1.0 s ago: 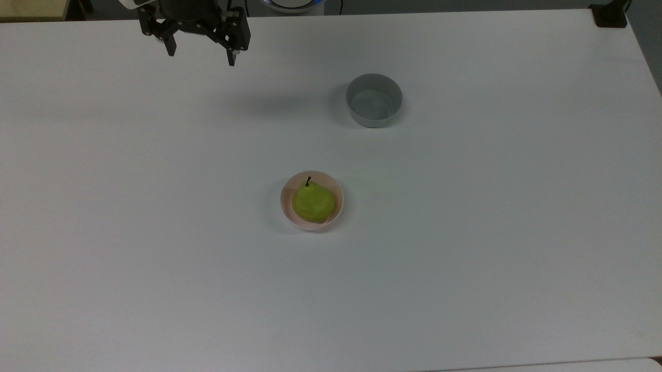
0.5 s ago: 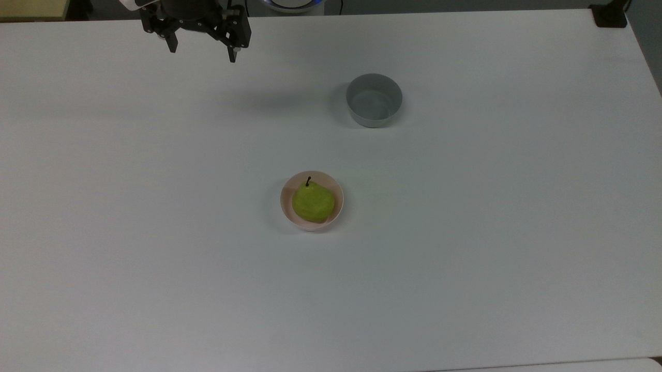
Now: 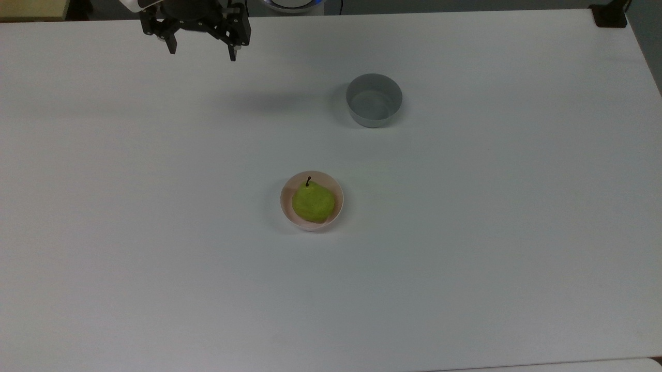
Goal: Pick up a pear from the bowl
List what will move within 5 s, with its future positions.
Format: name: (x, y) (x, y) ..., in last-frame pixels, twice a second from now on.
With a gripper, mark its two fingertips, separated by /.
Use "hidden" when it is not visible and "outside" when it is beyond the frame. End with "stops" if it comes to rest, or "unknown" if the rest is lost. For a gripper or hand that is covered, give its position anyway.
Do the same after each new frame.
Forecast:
green pear: (313, 202) (313, 202) (313, 202) (313, 202) (314, 202) (316, 204) (317, 205) (315, 205) (294, 181) (226, 129) (221, 133)
gripper: (175, 49)/(231, 55) (176, 50)/(232, 57) (248, 104)/(303, 108) (282, 152)/(334, 157) (289, 176)/(336, 179) (301, 190)/(340, 191) (302, 191)/(336, 193) (300, 193)/(334, 194) (278, 173)/(317, 177) (200, 116)/(239, 119) (201, 121)/(235, 122)

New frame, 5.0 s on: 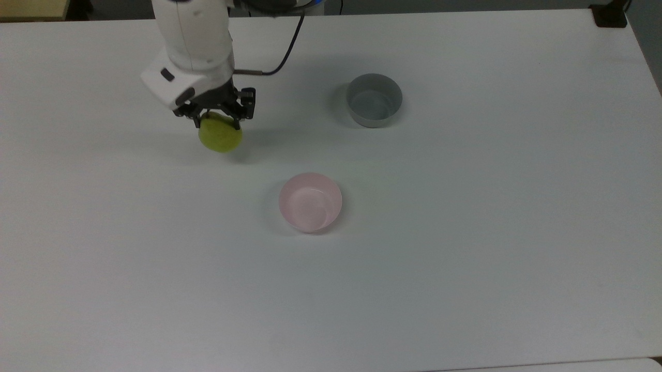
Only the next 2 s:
green pear: (220, 132) (223, 149) stops
gripper: (200, 119)/(235, 120) (205, 137)/(238, 138) (193, 134)/(241, 136) (182, 71)/(237, 76) (190, 47)/(246, 52)

